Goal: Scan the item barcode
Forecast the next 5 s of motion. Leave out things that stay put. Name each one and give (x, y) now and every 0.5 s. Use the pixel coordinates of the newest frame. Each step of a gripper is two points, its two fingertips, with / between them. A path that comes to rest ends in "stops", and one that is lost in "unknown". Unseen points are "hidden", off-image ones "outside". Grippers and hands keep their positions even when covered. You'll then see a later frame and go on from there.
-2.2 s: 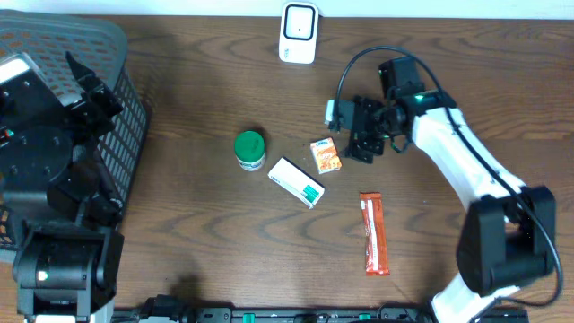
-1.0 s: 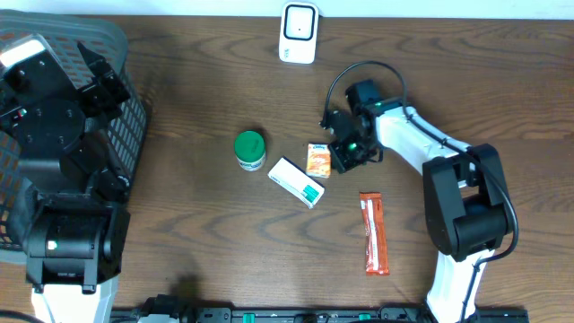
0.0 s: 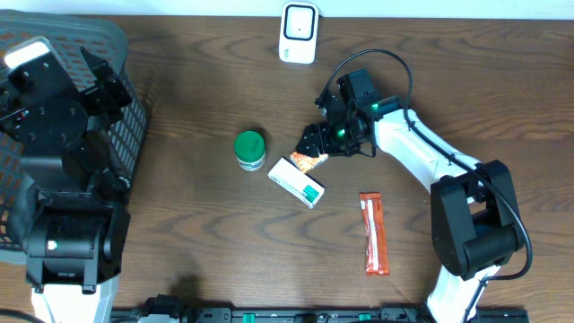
robot's left gripper: (15, 85)/(83, 55) (16, 86)/(84, 56) (16, 86)/(84, 56) (16, 86)/(84, 56) (16, 86)/(84, 56) (17, 86)/(84, 57) (26, 98)/(92, 72) (26, 98)/(92, 72) (38, 120)/(103, 99) (48, 147)/(112, 130) (48, 147)/(112, 131)
robot's right gripper: (296, 150)/(322, 148) (288, 159)/(320, 140) (291, 154)/(323, 135) (291, 159)/(322, 141) (293, 160)/(322, 143) (298, 164)/(327, 145) (297, 165)/(324, 144) (293, 165)/(313, 151) (296, 157)/(318, 147) (306, 160)/(328, 153) (304, 155)/(330, 152)

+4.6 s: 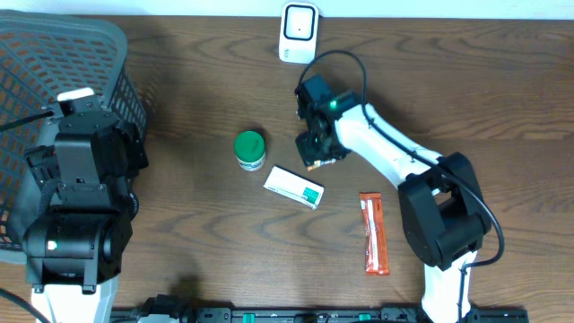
small orange packet: (319, 155) (319, 157) (322, 168) (328, 185) (331, 184) (331, 184) (331, 185) (331, 186) (332, 186) (331, 189) (323, 195)
robot's right gripper: (306, 156)/(329, 150) (304, 156)/(330, 154) (304, 165)/(331, 168) (301, 167)/(333, 171) (308, 168)/(339, 150) (314, 180)/(337, 157) (316, 192)/(338, 171) (319, 196)/(337, 177) (322, 195)/(337, 180) (321, 196)/(339, 188) (310, 194)/(330, 195)

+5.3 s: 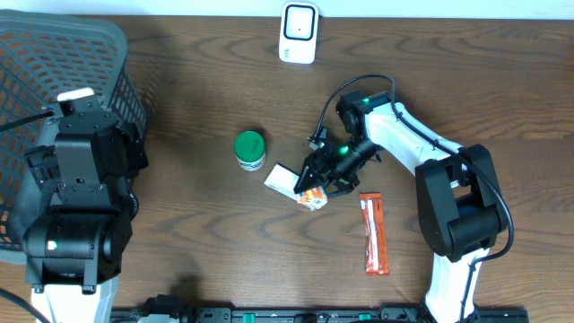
small orange packet: (312, 196) (305, 190) (300, 142) (300, 93) (314, 47) (307, 16) (288, 18) hidden hidden (545, 178) (549, 182)
robot's right gripper: (296, 190)/(314, 197) (289, 185)/(305, 196) (279, 151)/(290, 153) (293, 89)/(307, 88) (304, 44)/(324, 40) (290, 16)/(309, 11) (284, 19)/(303, 14) (308, 30)/(326, 24) (484, 46)/(511, 46) (541, 158)/outside (515, 120)/(549, 151)

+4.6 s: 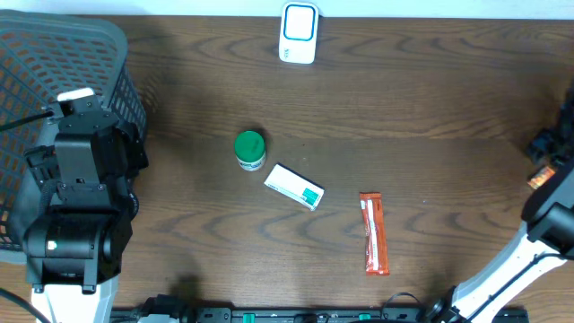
long red snack bar: (374, 233) (374, 233) (374, 233) (374, 233) (373, 236) (367, 245) (366, 245) (366, 244) (358, 232) (340, 214) (329, 204)
robot's right gripper: (545, 161)/outside (496, 106)/(532, 135) (401, 157)/(433, 172) (382, 190)/(410, 205) (356, 199)/(375, 210) (361, 212)/(361, 212) (357, 224)/(357, 224) (385, 253)/(385, 253) (377, 252)/(377, 252) (331, 220)/(331, 220) (314, 212)/(318, 214)

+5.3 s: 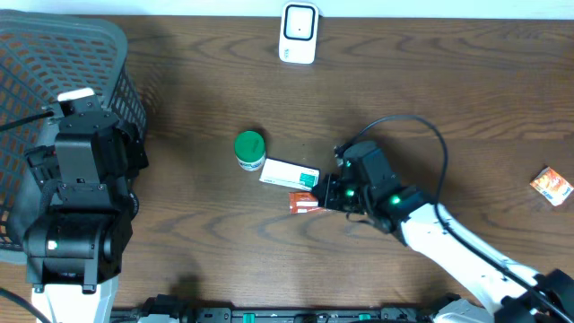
long red snack bar: (330, 203) (330, 203) (327, 210) (317, 223) (313, 229) (313, 229) (313, 229) (313, 229) (313, 229) (318, 227) (329, 221)
robot's right gripper: (314, 190)/(314, 190) (362, 170)/(362, 170) (350, 197)/(350, 197) (341, 235)/(341, 235) (315, 230)/(332, 237) (298, 210)/(330, 205) (293, 220)/(326, 207) (290, 214)/(317, 205) (293, 224)/(321, 216) (316, 219)/(318, 218) (305, 222)/(305, 222)

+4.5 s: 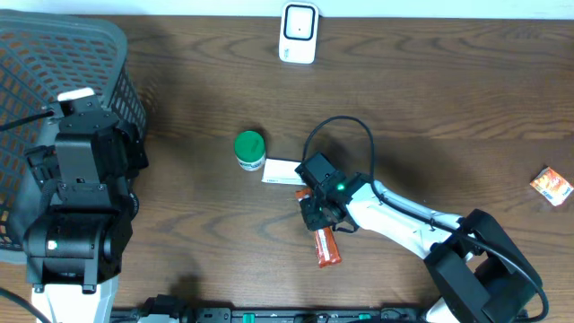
long red snack bar: (318, 227) (329, 221) (340, 215) (345, 218) (349, 223) (342, 222) (342, 222) (342, 222) (342, 222) (342, 222) (334, 249)
robot's right gripper: (316, 219)/(318, 218) (305, 222)/(305, 222) (344, 202)/(344, 202) (348, 196)/(348, 196) (349, 210)/(358, 218) (355, 195)/(392, 221) (352, 201)/(386, 218) (345, 192)/(375, 202) (329, 182)/(354, 183) (327, 186)/(351, 187) (326, 210)/(339, 216)

